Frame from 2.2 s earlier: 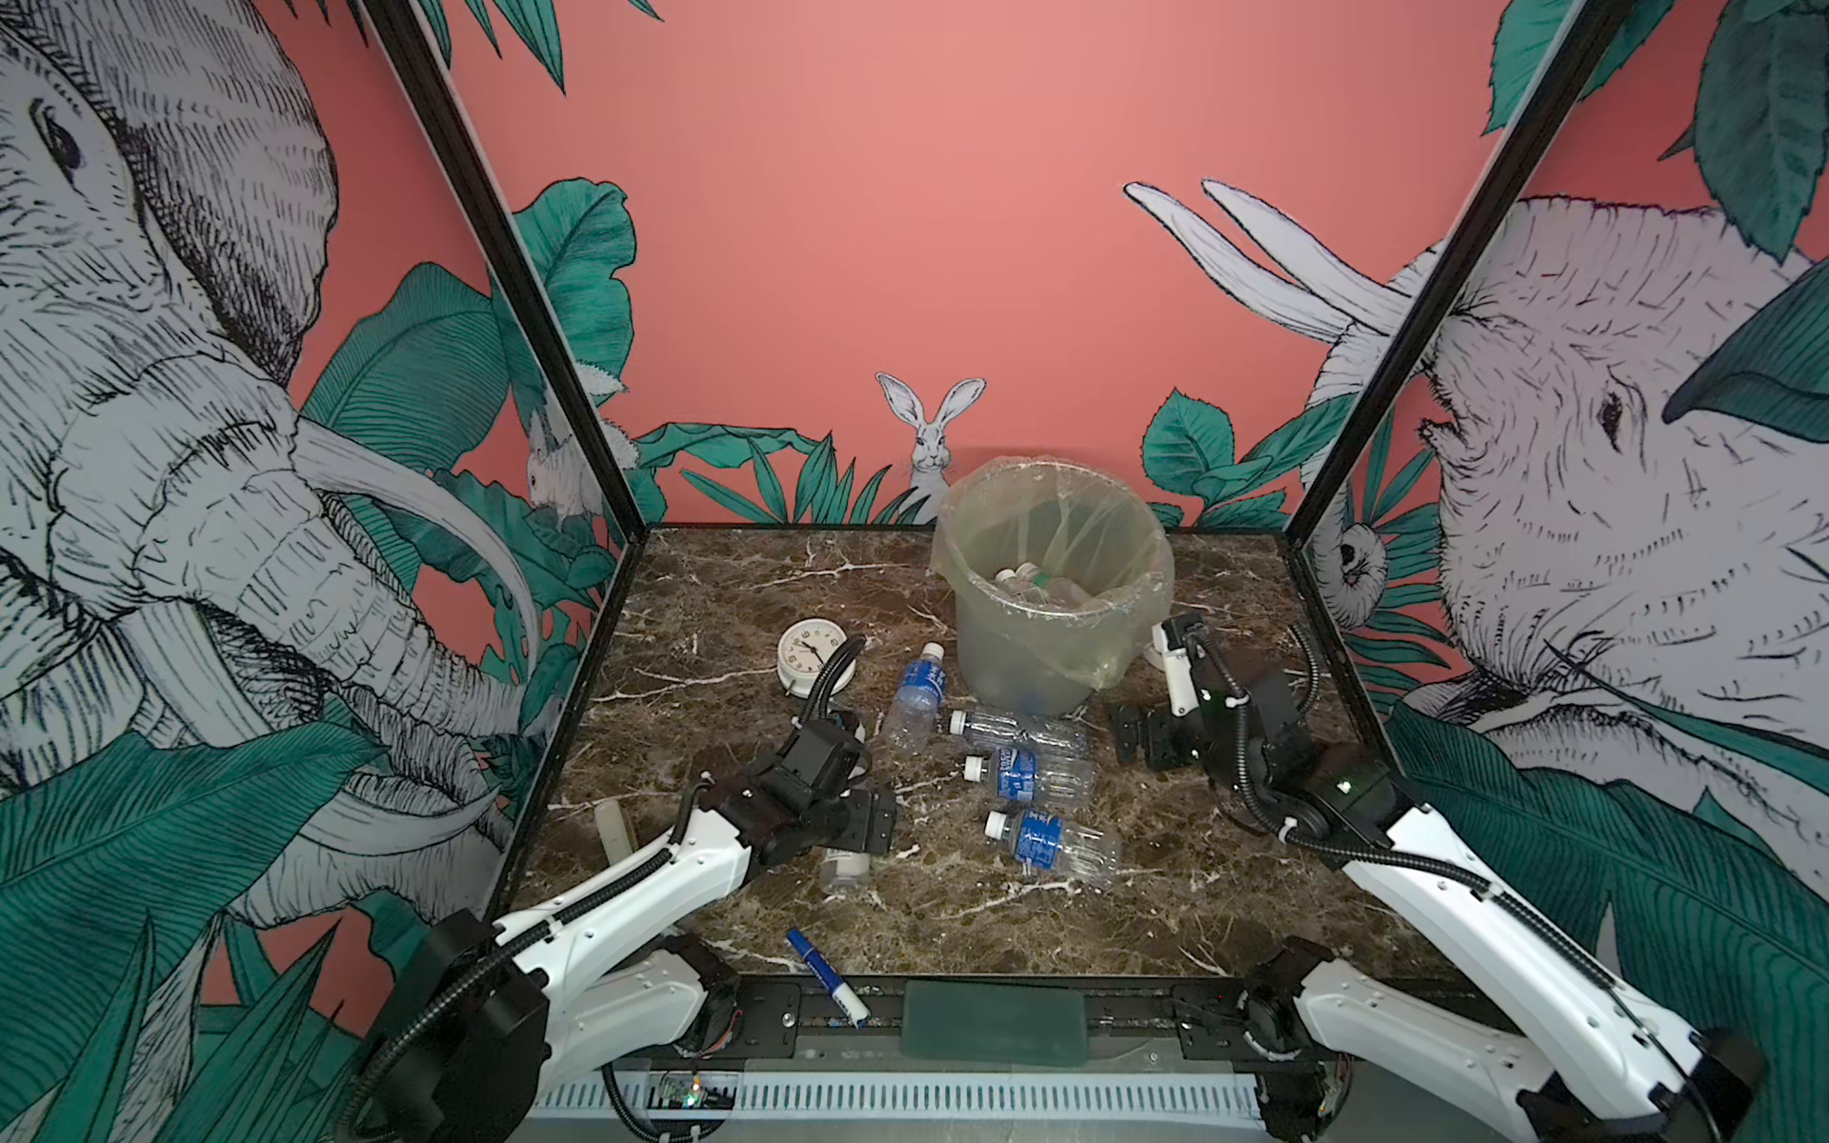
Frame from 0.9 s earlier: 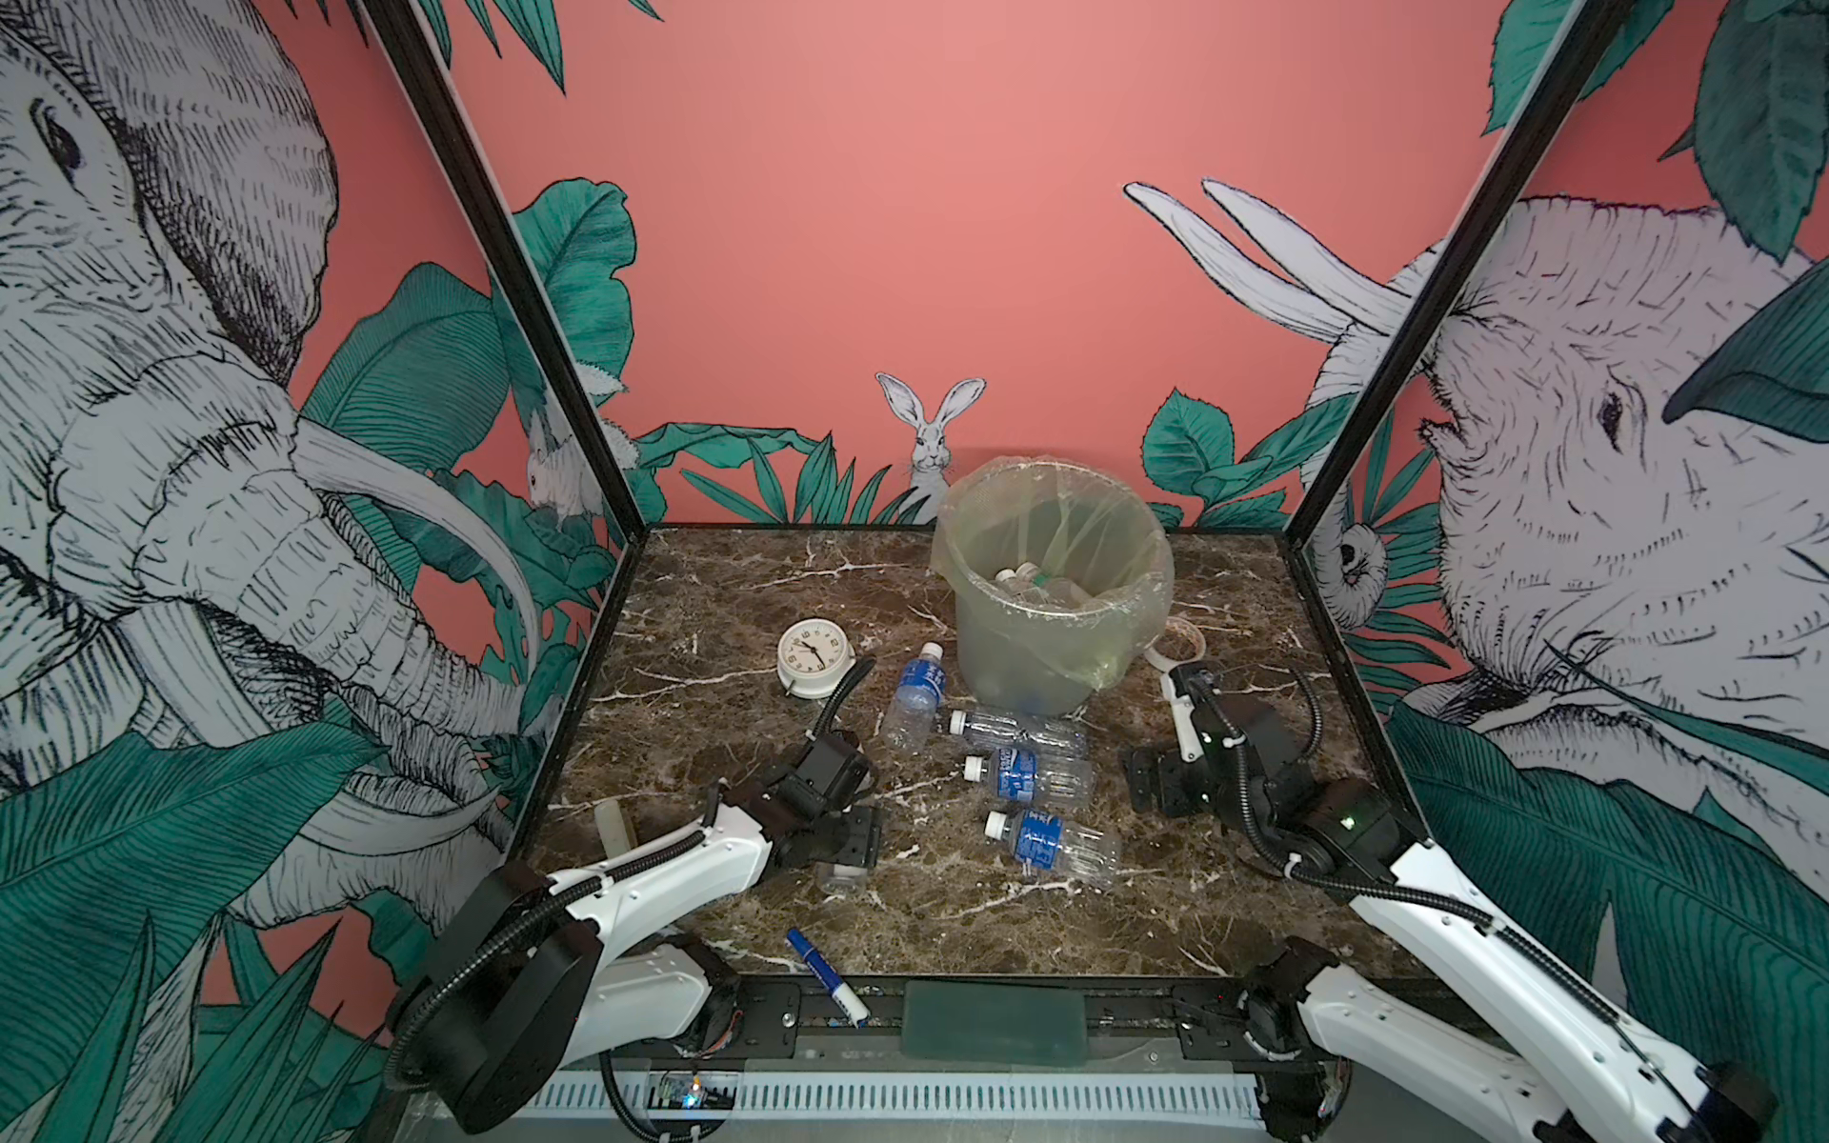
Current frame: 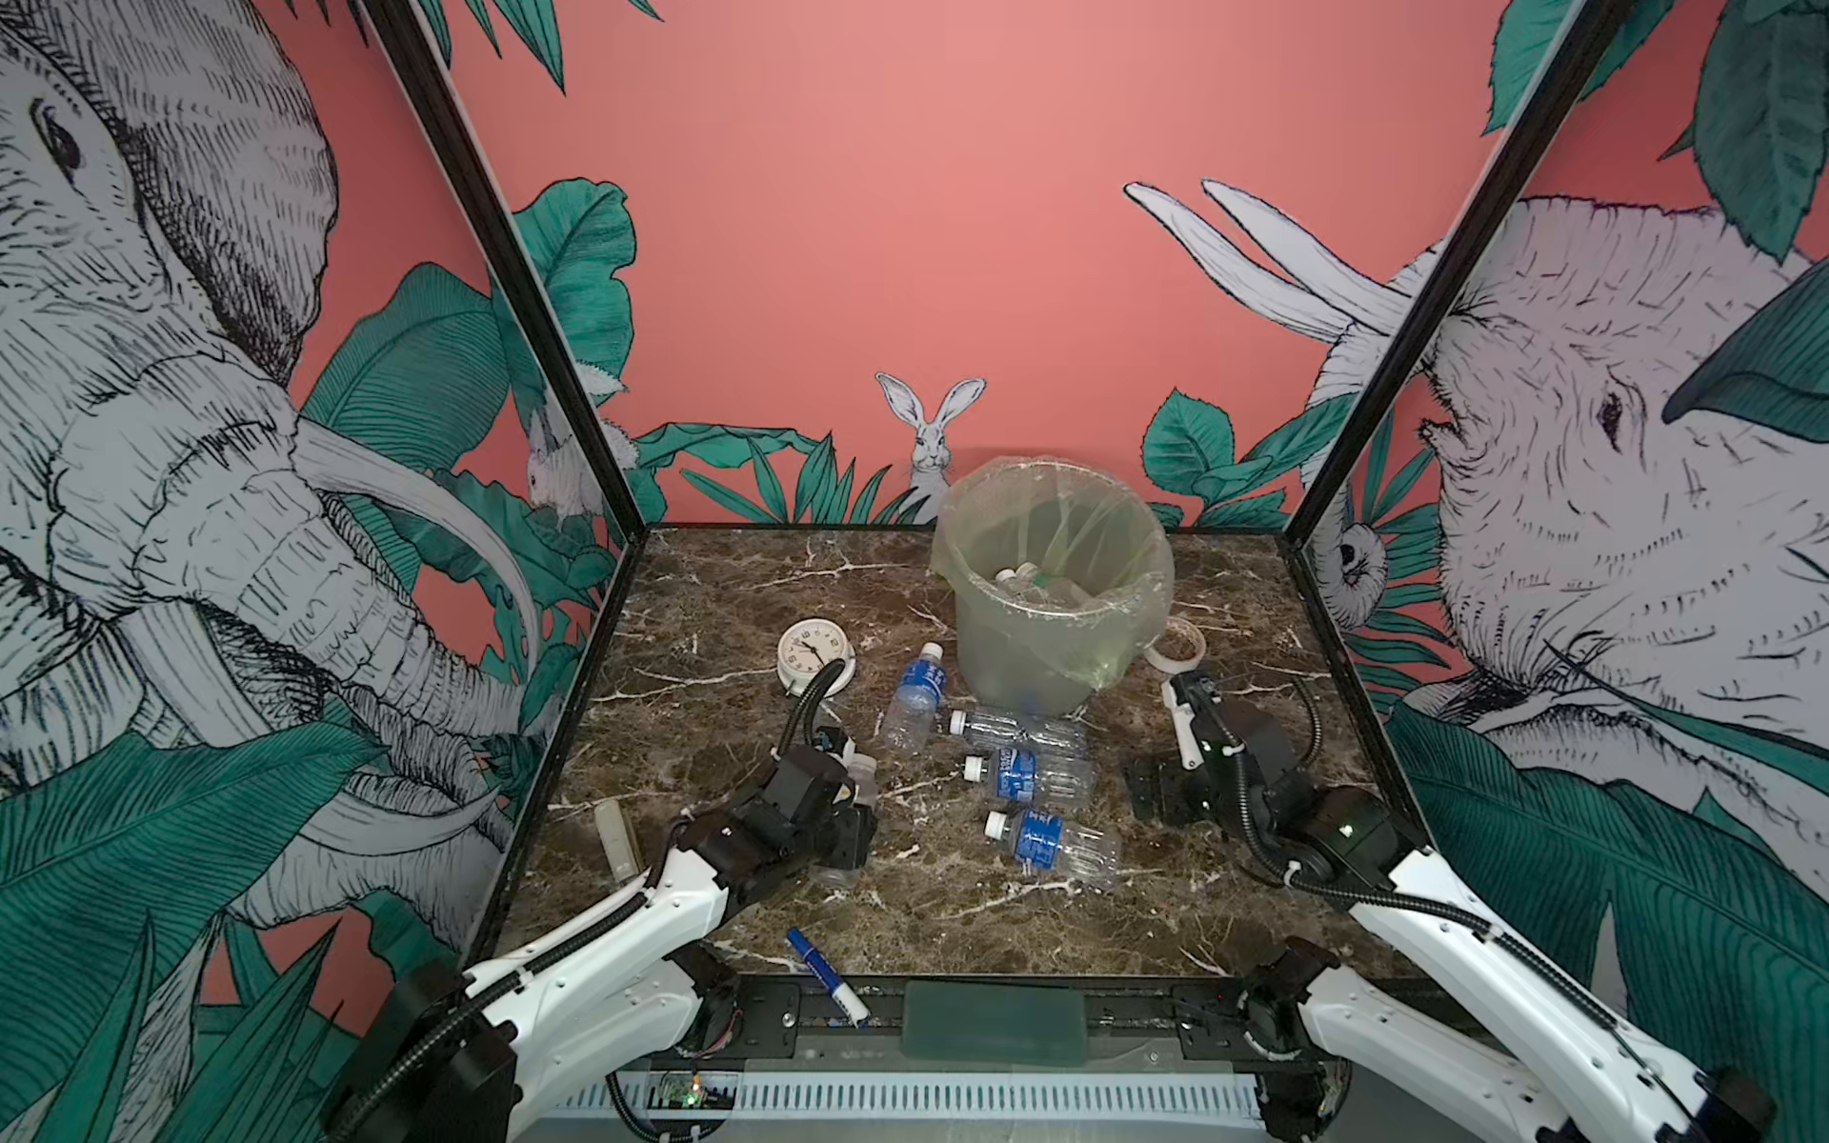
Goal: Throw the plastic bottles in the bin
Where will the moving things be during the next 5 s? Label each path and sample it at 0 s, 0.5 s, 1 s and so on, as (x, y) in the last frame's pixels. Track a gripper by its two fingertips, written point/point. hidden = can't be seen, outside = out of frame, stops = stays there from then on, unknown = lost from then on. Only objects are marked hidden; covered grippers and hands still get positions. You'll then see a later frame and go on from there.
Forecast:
small bottle with orange label: (846, 812) (846, 783) (860, 732) (971, 611) (1055, 532) (1065, 566) stops
left gripper: (860, 866)/(872, 814) (855, 852)/(872, 803) (860, 814)/(889, 754) (928, 641)/(958, 578) (969, 532)/(999, 467) (939, 598)/(964, 537) (921, 654)/(941, 598) (910, 703)/(927, 651) (909, 723)/(924, 674) (909, 740)/(923, 691) (907, 755)/(923, 707)
right gripper: (1132, 814)/(1123, 760) (1132, 817)/(1123, 763) (1132, 814)/(1120, 760) (1130, 808)/(1119, 753) (1121, 812)/(1107, 759) (1090, 848)/(1068, 798) (1070, 873)/(1043, 826) (1054, 889)/(1027, 845) (1052, 901)/(1024, 856) stops

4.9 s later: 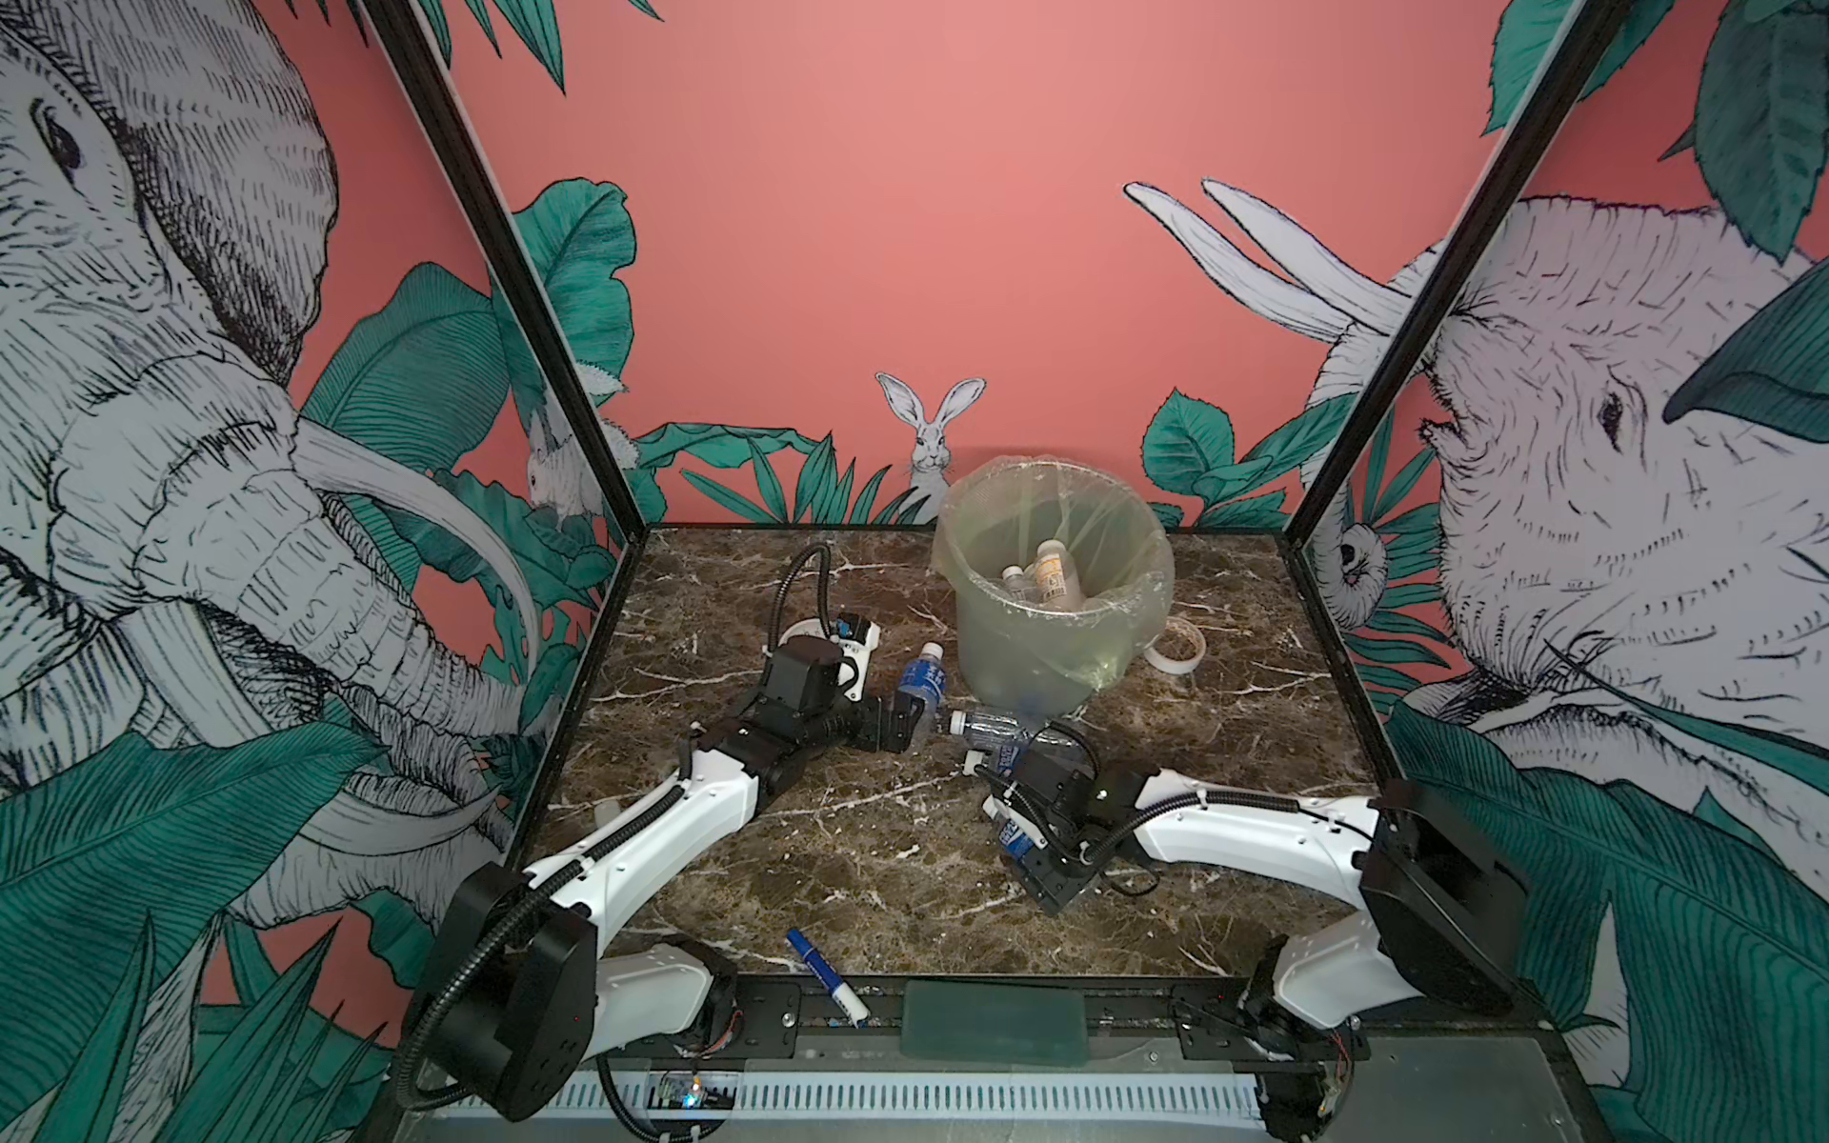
clear bottle with blue label: (1032, 852) (1042, 840) (1063, 820) (1111, 789) (1132, 626) (1067, 541) (994, 556) stops
right gripper: (1046, 912)/(1015, 866) (1062, 907)/(1032, 862) (1089, 900)/(1060, 854) (1124, 883)/(1090, 825) (1125, 736)/(1091, 654) (1117, 615)/(1093, 527) (1116, 629)/(1100, 559) (1125, 737)/(1114, 679) (1140, 797)/(1132, 742) (1140, 806)/(1132, 752) (1140, 812)/(1132, 757)

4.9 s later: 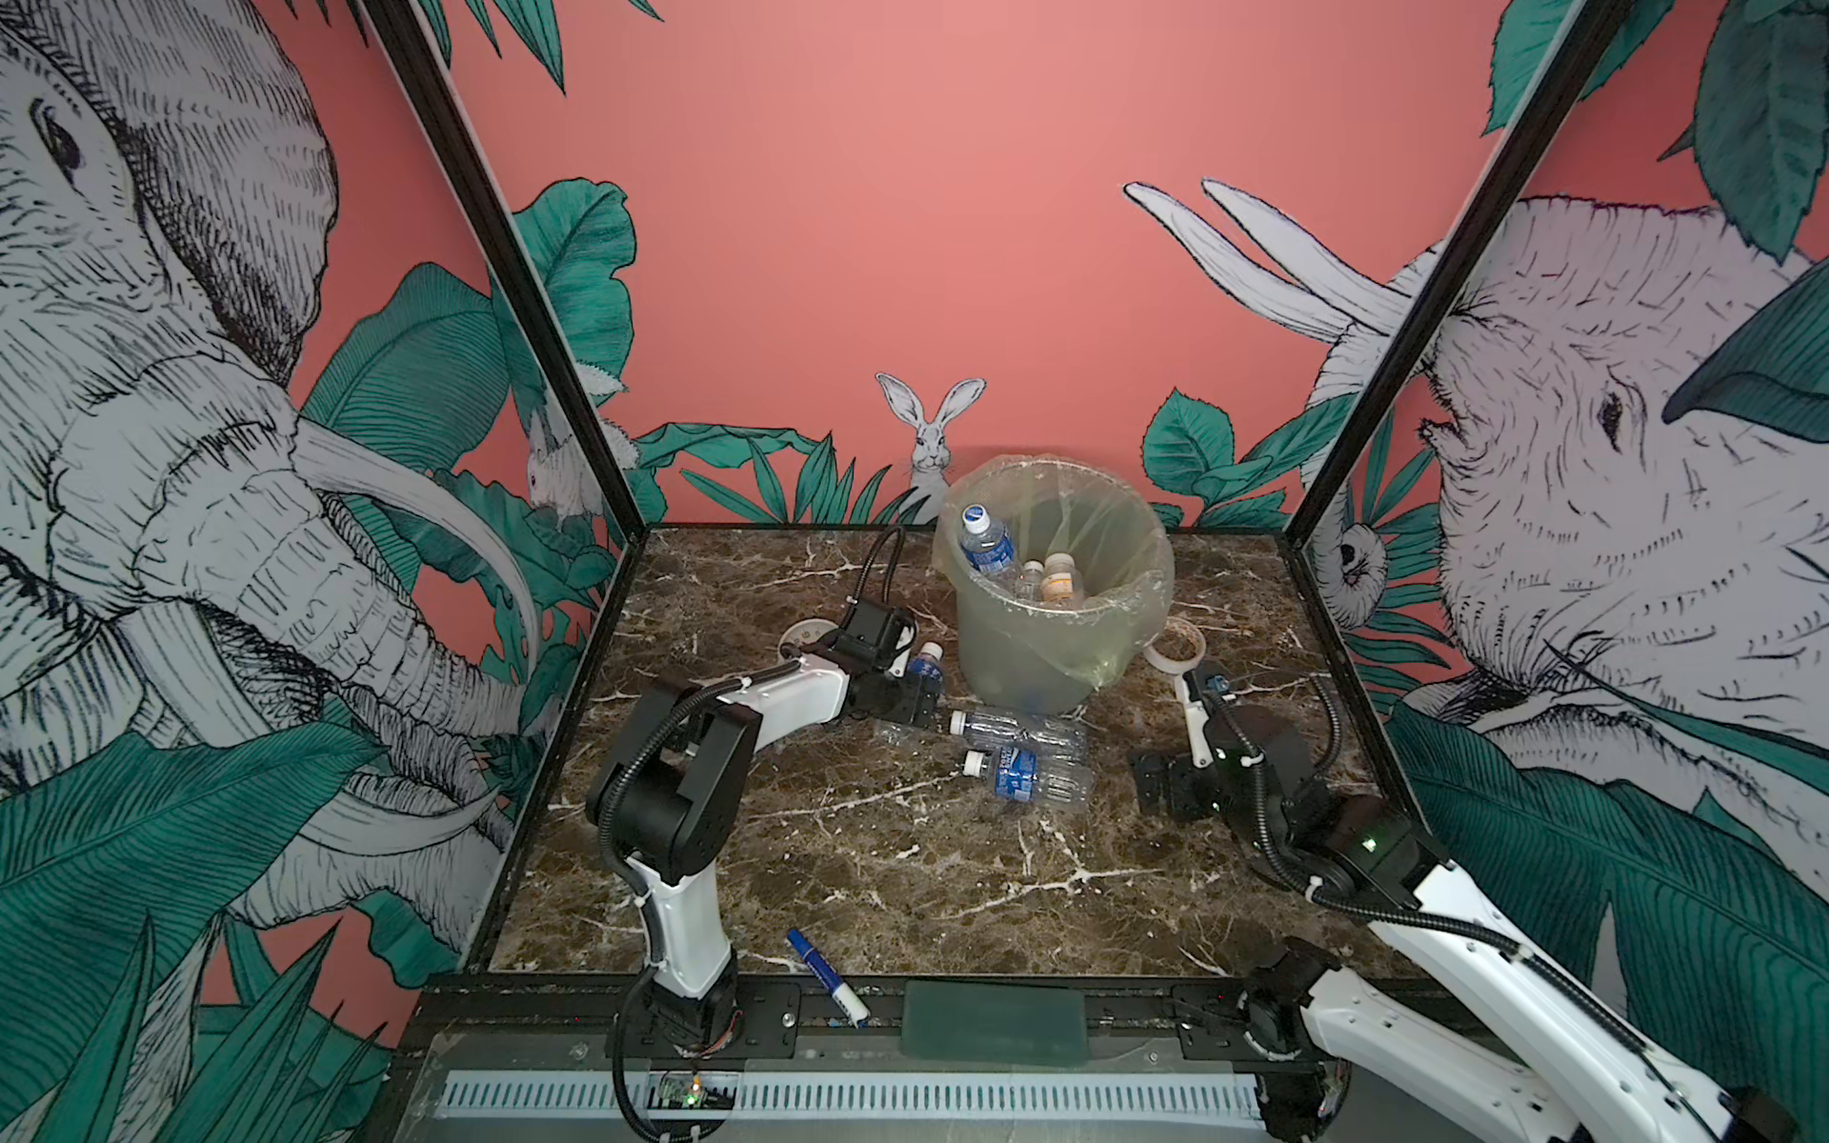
clear bottle with blue label: (914, 700) (912, 694) (900, 692) (883, 713) (866, 734) (887, 642) (927, 535) (1066, 575) (1052, 586) stops
left gripper: (926, 726)/(937, 683) (920, 729)/(934, 689) (906, 737)/(920, 700) (885, 770)/(903, 729) (863, 804)/(885, 759) (881, 726)/(911, 665) (916, 619)/(952, 546) (1005, 555)/(1039, 497) (943, 614)/(974, 550) (908, 681)/(929, 622) (894, 725)/(911, 671)
right gripper: (1140, 812)/(1132, 757) (1140, 812)/(1132, 757) (1137, 812)/(1129, 757) (1130, 812)/(1118, 758) (1121, 807)/(1107, 755) (1118, 801)/(1103, 749) (1115, 795)/(1101, 743) (1119, 804)/(1106, 748) (1099, 818)/(1080, 765) (1068, 829)/(1042, 778) (1054, 832)/(1028, 780)

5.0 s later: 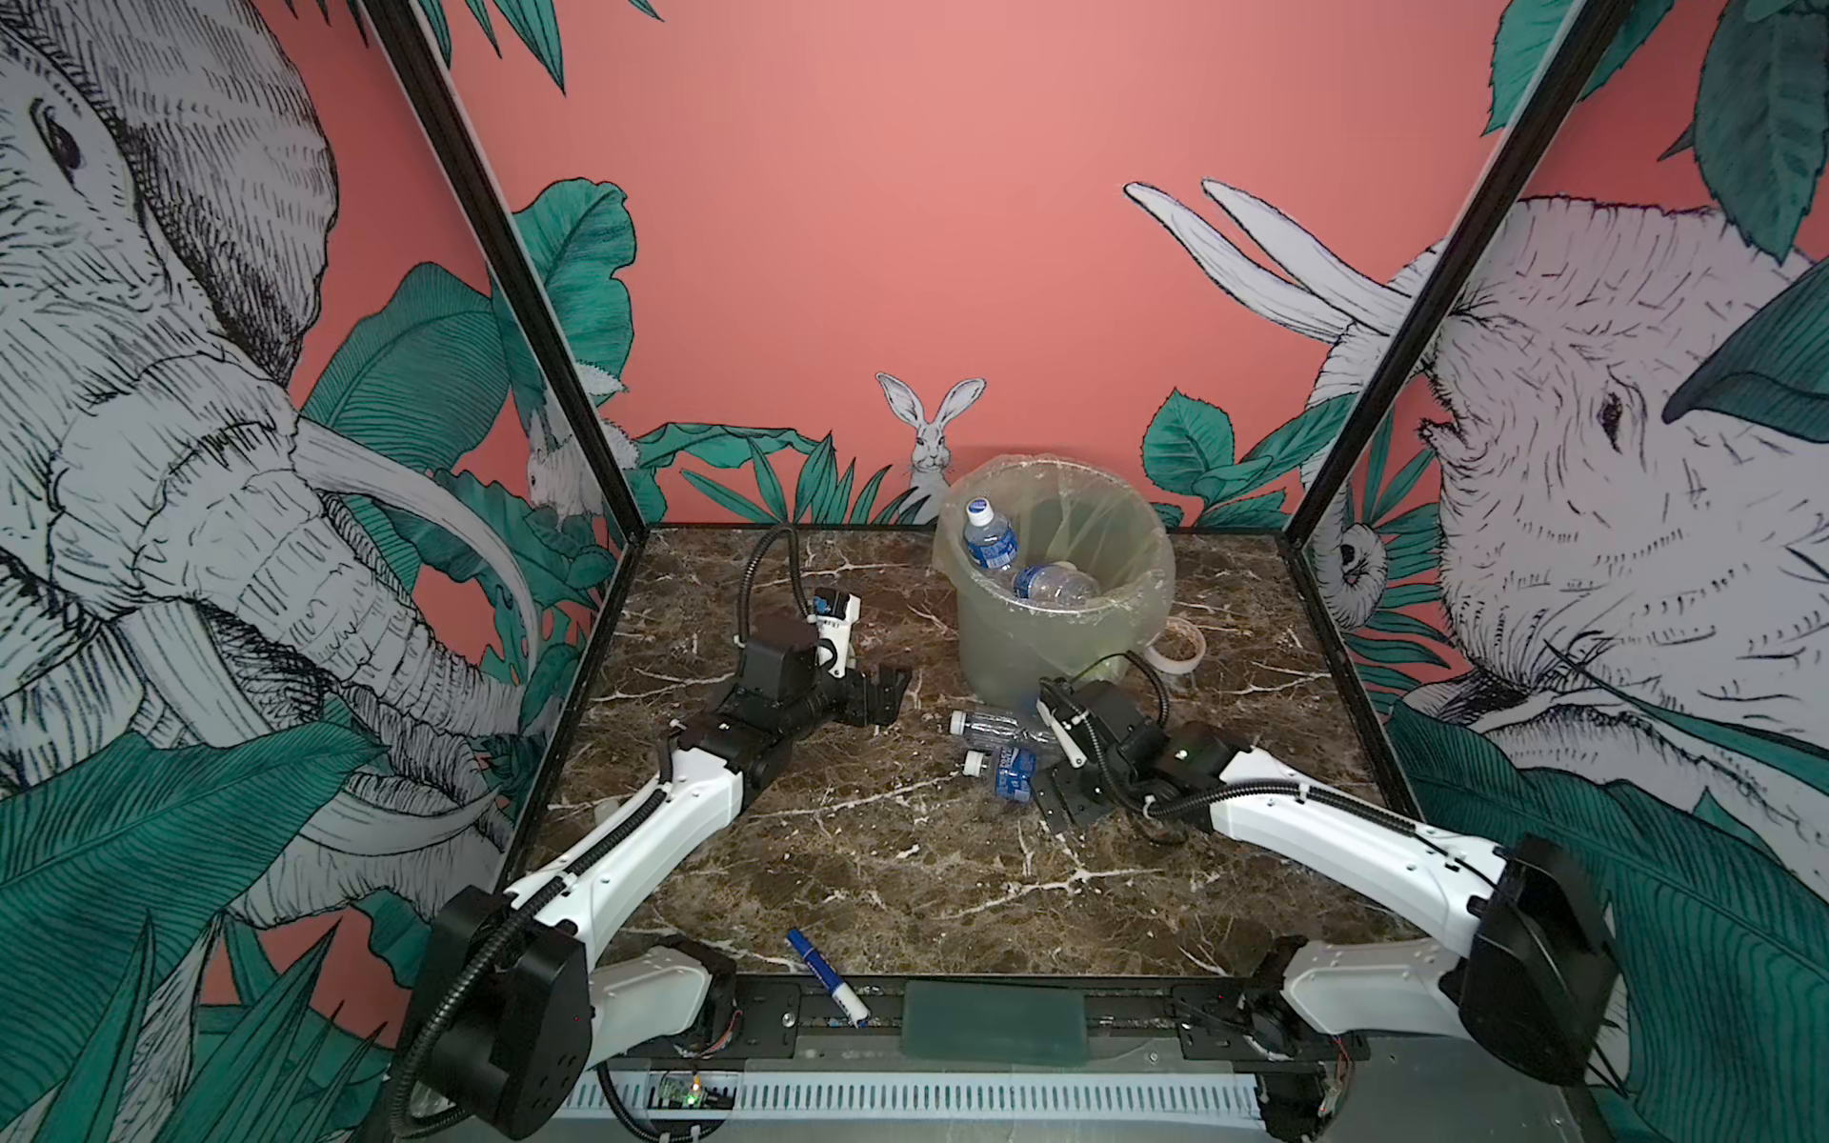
clear bottle with blue label: (1032, 774) (1032, 774) (1029, 774) (1021, 782) (1018, 788) (1010, 794) (1006, 797) (1029, 797) (1067, 795) (1107, 790) (1082, 667)
left gripper: (895, 723)/(912, 669) (892, 754)/(909, 703) (889, 774)/(906, 723) (883, 788)/(901, 736) (881, 789)/(898, 737) (880, 789)/(897, 737) (880, 791)/(897, 740) (883, 793)/(900, 742) stops
right gripper: (1055, 832)/(1029, 780) (1046, 832)/(1020, 783) (1040, 832)/(1017, 786) (1032, 837)/(1009, 791) (1022, 835)/(999, 789) (1015, 842)/(988, 801) (1017, 845)/(986, 805) (1042, 852)/(1012, 812) (1081, 862)/(1049, 816) (1119, 872)/(1083, 812) (1084, 732)/(1060, 666)

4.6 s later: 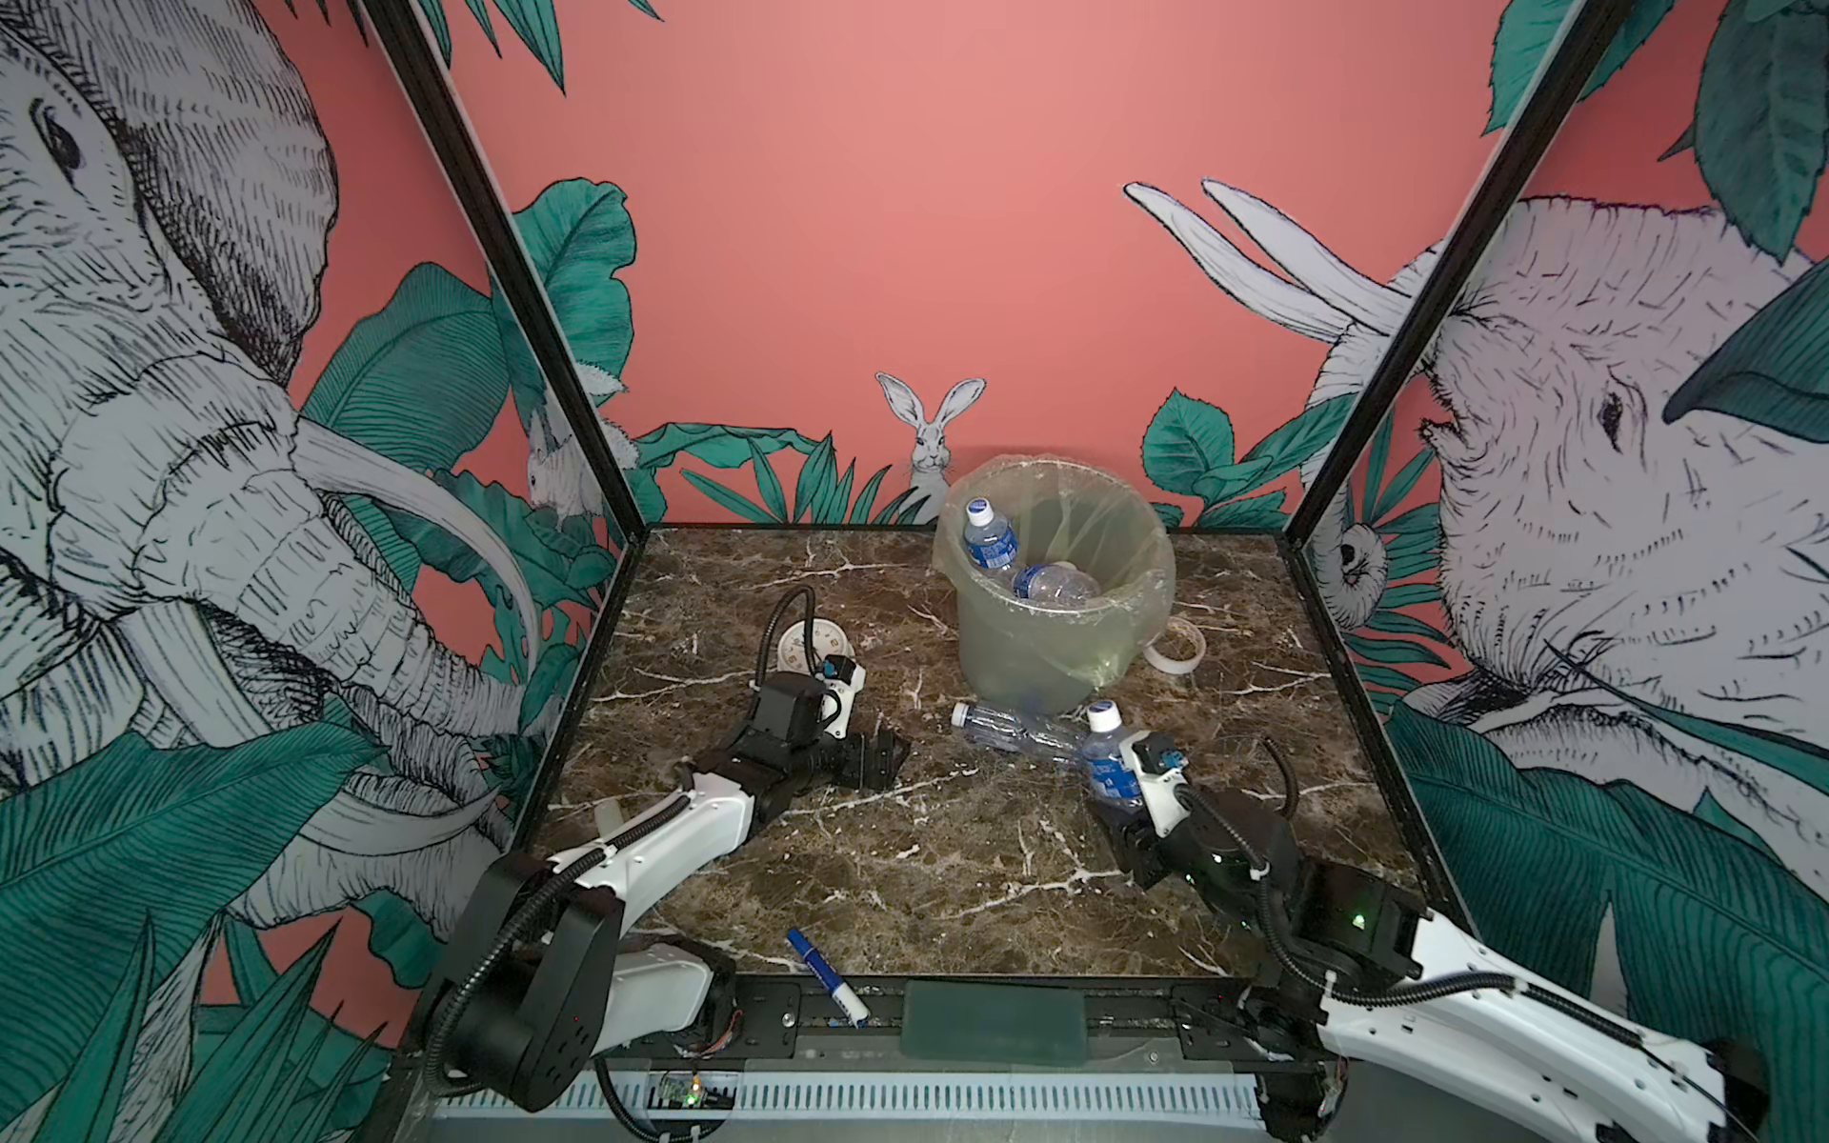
clear bottle with blue label: (1117, 789) (1069, 623) (1025, 529) (1003, 537) stops
clear bottle with white cap: (1023, 734) (1023, 734) (1023, 734) (1023, 734) (1023, 734) (1021, 734) (1014, 736) (1006, 742) (997, 746) stops
right gripper: (1129, 874)/(1092, 812) (1068, 680)/(1049, 613) (1056, 579)/(1047, 511) (1093, 638)/(1081, 574) (1074, 735)/(1055, 679) (1036, 804)/(1013, 759) (1024, 799)/(1003, 756) (1018, 783)/(997, 741) (1009, 792)/(979, 752) (1001, 798)/(968, 758) (997, 800)/(963, 760)

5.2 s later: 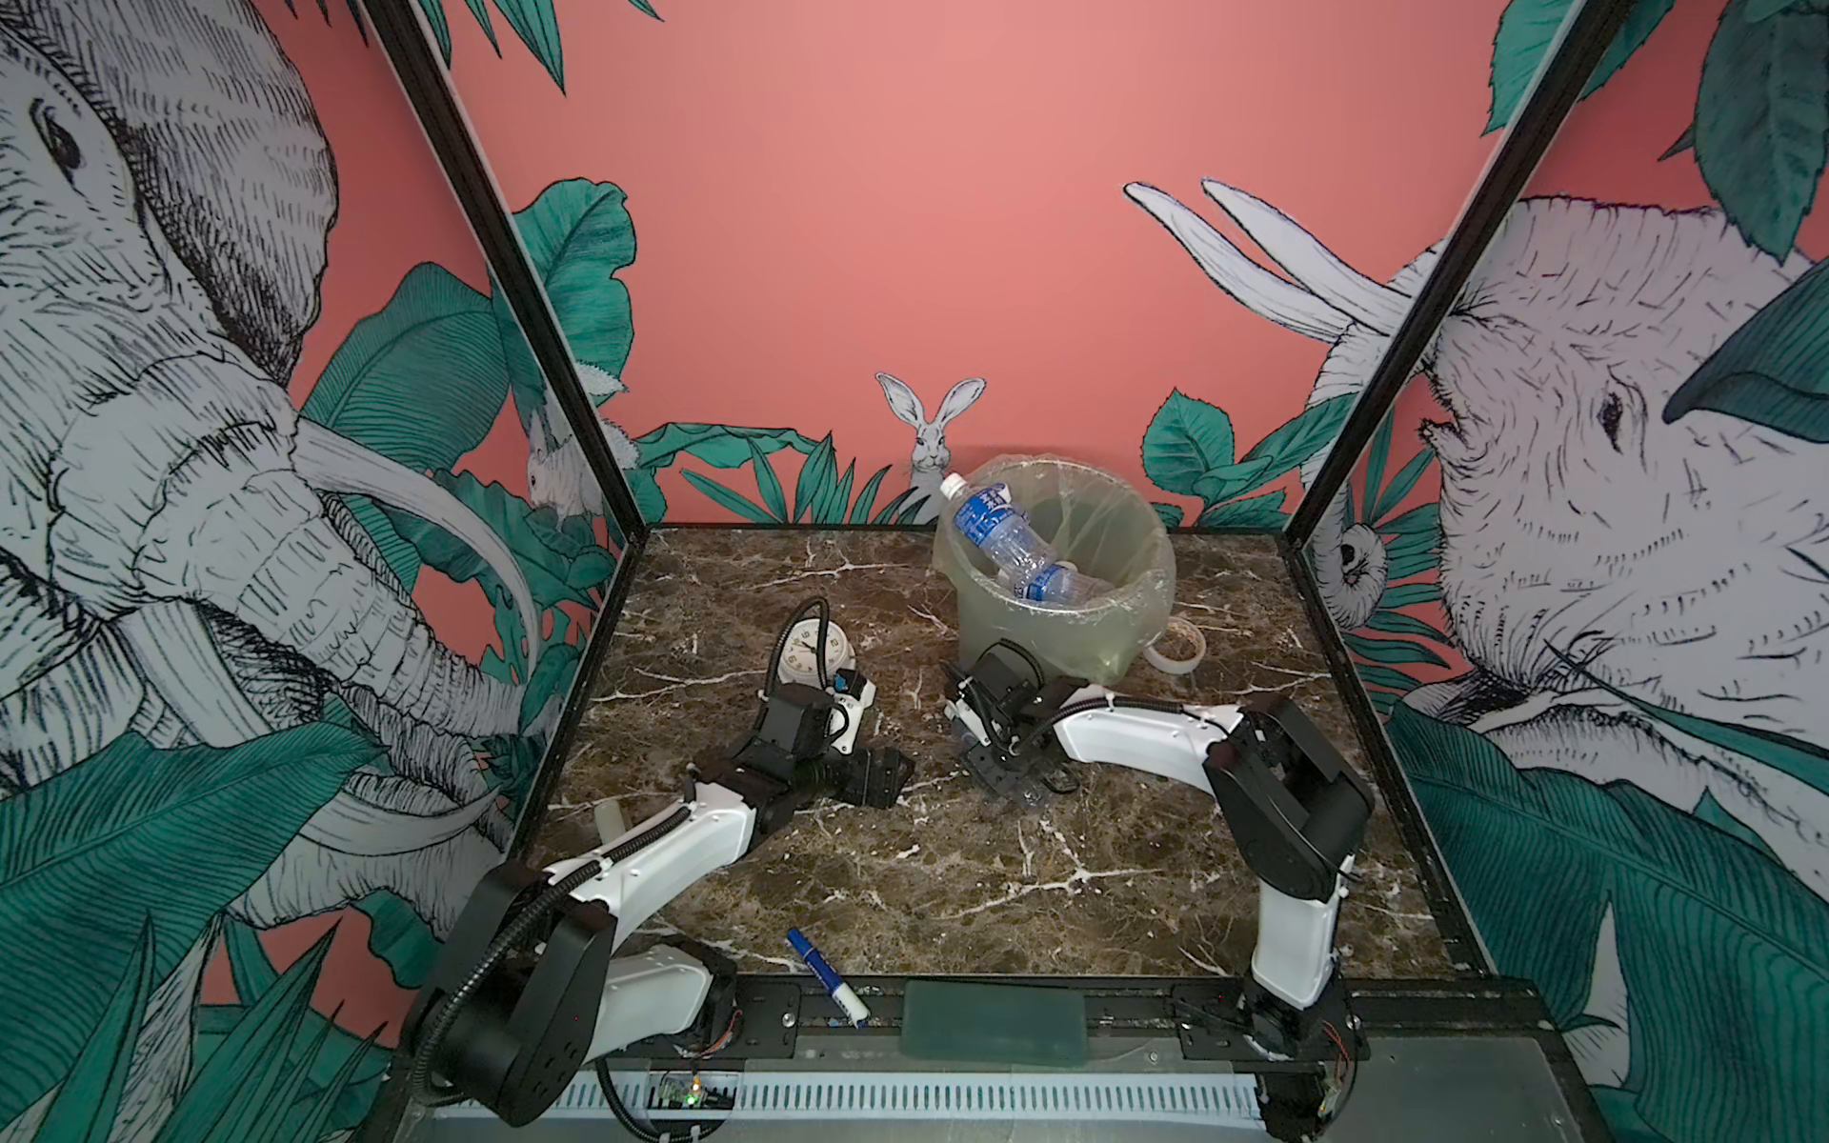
clear bottle with white cap: (992, 757) (1032, 776) (1081, 778) (1126, 768) (1127, 639) (1034, 531) (1065, 531) (1080, 533) stops
left gripper: (895, 806)/(912, 757) (897, 806)/(914, 760) (902, 799)/(919, 753) (903, 797)/(920, 752) (903, 797)/(920, 752) (897, 797)/(917, 749) (893, 791)/(913, 740) (878, 754)/(893, 703) (843, 722)/(849, 671) (800, 725)/(800, 677) (766, 737)/(763, 694)
right gripper: (997, 800)/(963, 760) (1045, 824)/(1013, 782) (1098, 852)/(1064, 802) (1141, 853)/(1107, 794) (1129, 737)/(1098, 658) (1040, 554)/(1032, 489) (1098, 608)/(1094, 544) (1161, 679)/(1164, 620) (1198, 731)/(1204, 679) (1194, 740)/(1197, 696) (1180, 737)/(1180, 697)

